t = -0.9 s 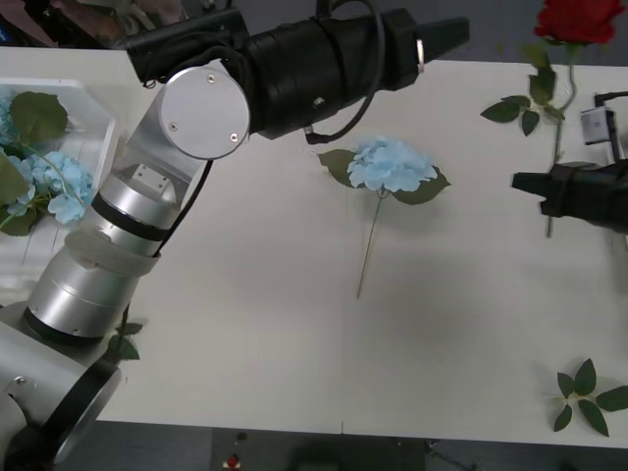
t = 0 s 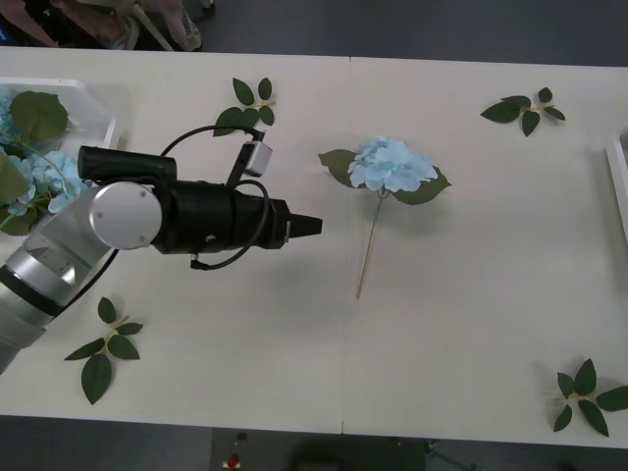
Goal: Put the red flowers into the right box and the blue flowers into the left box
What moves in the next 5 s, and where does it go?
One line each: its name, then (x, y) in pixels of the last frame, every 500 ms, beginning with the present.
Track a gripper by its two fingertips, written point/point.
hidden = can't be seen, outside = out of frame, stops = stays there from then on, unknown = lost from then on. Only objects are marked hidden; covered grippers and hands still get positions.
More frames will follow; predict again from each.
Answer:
blue hydrangea flower: (384, 186) (384, 186) (384, 186) (384, 186) (384, 186) (384, 186) (384, 186) (391, 172) (408, 135) (395, 103) (362, 75)
robot's left gripper: (318, 224)/(282, 216) (341, 217)/(302, 206) (319, 204)/(281, 188) (260, 185)/(222, 140) (254, 174)/(219, 128) (252, 174)/(218, 128) (252, 174)/(218, 128) (252, 174)/(218, 128) (252, 174)/(218, 128) (252, 174)/(218, 128) (275, 153)/(243, 128)
robot's right gripper: outside outside (597, 199)/(624, 218) (496, 198)/(530, 222) (390, 201)/(429, 215) (354, 190)/(388, 206) (358, 205)/(391, 218) (376, 214)/(380, 215) (367, 192)/(368, 192) (409, 89)/(409, 89) (354, 73)/(355, 72)

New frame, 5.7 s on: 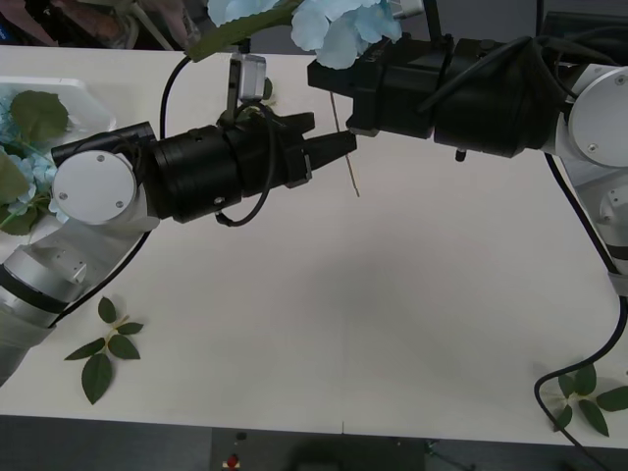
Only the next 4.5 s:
blue hydrangea flower: (316, 35) (298, 31) (280, 27) hidden hidden hidden hidden hidden hidden hidden
robot's left gripper: (351, 136)/(315, 118) (343, 137)/(336, 134) (340, 133)/(340, 133) (277, 104)/(277, 104) (49, 75)/(49, 76) outside outside (11, 72)/(22, 105) (154, 140)/(124, 118) (266, 184)/(237, 137)
robot's right gripper: (310, 67)/(310, 67) (304, 73)/(304, 73) (301, 77)/(307, 72) (315, 92)/(343, 63) (418, 150)/(425, 97) (453, 206)/(447, 149) (493, 207)/(479, 141) (495, 211)/(479, 137) (494, 205)/(480, 142) (494, 205)/(480, 142)

